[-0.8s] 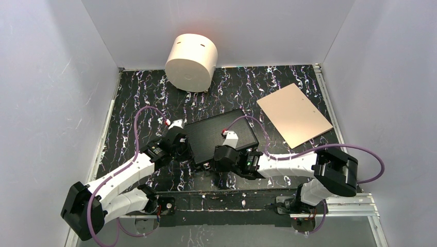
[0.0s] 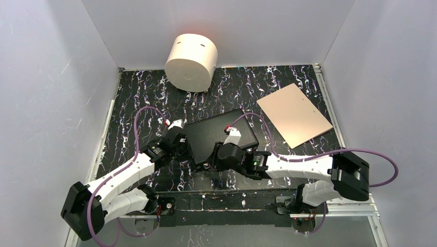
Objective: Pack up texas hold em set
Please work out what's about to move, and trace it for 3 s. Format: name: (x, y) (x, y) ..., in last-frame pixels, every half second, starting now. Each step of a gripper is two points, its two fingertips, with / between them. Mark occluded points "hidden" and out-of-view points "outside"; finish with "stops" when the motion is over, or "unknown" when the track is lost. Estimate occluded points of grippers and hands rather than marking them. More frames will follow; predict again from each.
robot's left gripper: (192, 155)/(193, 155) (192, 155)/(193, 155) (192, 155)/(193, 155) (191, 155)/(193, 155) (185, 149)/(190, 148) (154, 118)/(176, 114) (104, 99)/(128, 90)
robot's right gripper: (207, 160)/(214, 160) (210, 165)/(212, 165) (211, 166)/(211, 166) (212, 169)/(212, 169) (215, 159)/(216, 159) (264, 122)/(282, 126) (292, 94)/(320, 93)

